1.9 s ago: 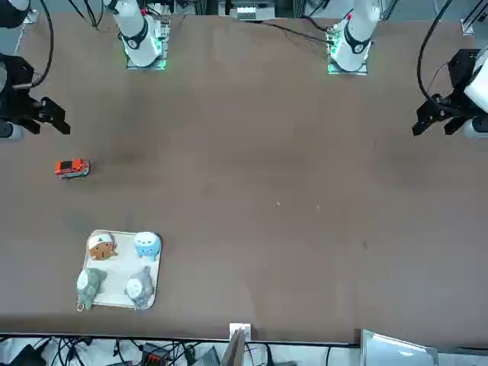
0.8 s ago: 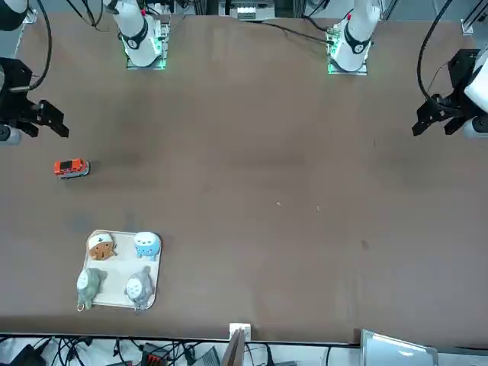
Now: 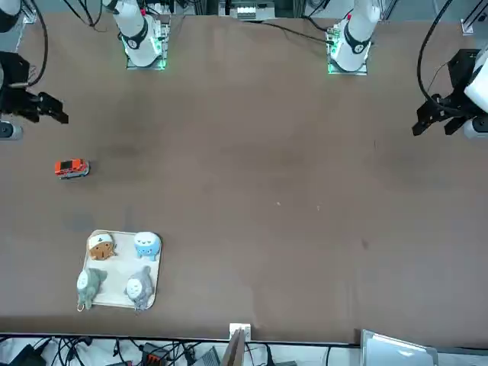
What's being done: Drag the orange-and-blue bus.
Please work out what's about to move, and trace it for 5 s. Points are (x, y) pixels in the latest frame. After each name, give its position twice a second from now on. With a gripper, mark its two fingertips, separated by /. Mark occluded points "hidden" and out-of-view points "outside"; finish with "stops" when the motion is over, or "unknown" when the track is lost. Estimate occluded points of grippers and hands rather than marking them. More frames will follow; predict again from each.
orange-and-blue toy bus: (72, 169) (72, 169) (72, 169) (72, 169) (72, 169) (72, 169) (72, 169) (72, 169) (74, 168) (75, 168) (85, 169)
left gripper: (66, 121)/(36, 120) (44, 107)/(30, 104) (47, 134)/(35, 117) (49, 155)/(43, 130) (54, 166)/(54, 141) (61, 171)/(63, 148) (66, 174)/(70, 152) (71, 176)/(74, 154) (73, 175)/(76, 158) (74, 175)/(77, 159) (84, 176)/(86, 159)

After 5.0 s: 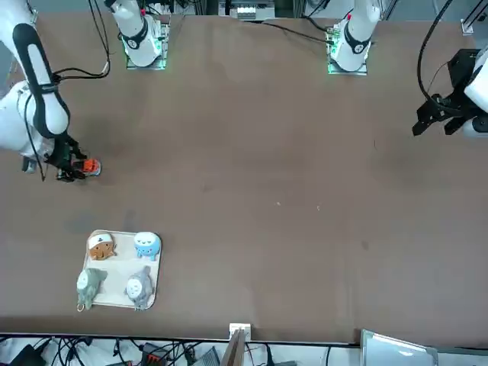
orange-and-blue toy bus: (85, 169) (109, 172) (117, 173) (135, 174) (154, 174) (173, 175) (183, 174) (193, 173) (204, 171) (213, 165) (221, 160)
left gripper: (84, 176)/(86, 159) (108, 181)/(111, 162) (116, 181)/(119, 162) (134, 182)/(138, 163) (153, 182)/(157, 163) (172, 183)/(175, 164) (181, 182)/(185, 163) (191, 181)/(195, 162) (201, 180)/(205, 161) (210, 175)/(216, 156) (219, 170)/(223, 152)

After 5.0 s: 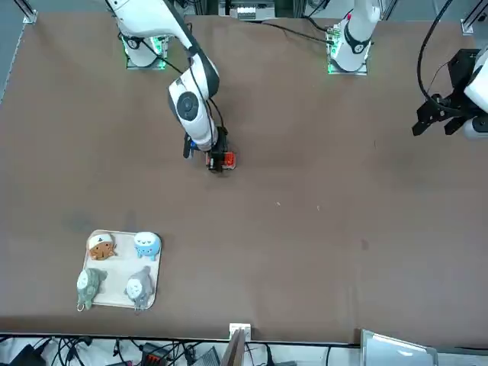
left gripper: (219, 170)/(223, 152) (217, 172)/(224, 149) (217, 172)/(225, 150) (204, 170)/(209, 147) (179, 164)/(177, 140) (153, 159)/(144, 133) (115, 145)/(99, 124) (66, 122)/(42, 114) (53, 116)/(23, 116) (63, 112)/(33, 115) (66, 110)/(37, 114)

